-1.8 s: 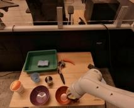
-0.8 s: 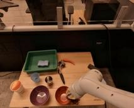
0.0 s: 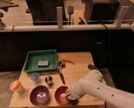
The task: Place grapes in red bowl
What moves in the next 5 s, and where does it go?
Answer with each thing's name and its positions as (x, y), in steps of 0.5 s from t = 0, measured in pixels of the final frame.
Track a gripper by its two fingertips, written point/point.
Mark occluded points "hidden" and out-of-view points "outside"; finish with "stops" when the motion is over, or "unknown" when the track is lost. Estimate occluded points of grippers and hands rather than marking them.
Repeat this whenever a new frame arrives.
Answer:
bunch of dark grapes: (72, 100) (69, 101) (65, 101) (62, 100) (61, 96) (59, 93) (61, 92) (63, 94) (64, 95) stops
robot's right gripper: (67, 96)/(66, 95) (67, 97)/(66, 95) (67, 96)/(66, 94) (58, 95)/(57, 94) (57, 90)/(55, 89) (60, 90)/(55, 85) (66, 93)/(54, 80) (64, 93)/(55, 84) (59, 90)/(57, 89) stops

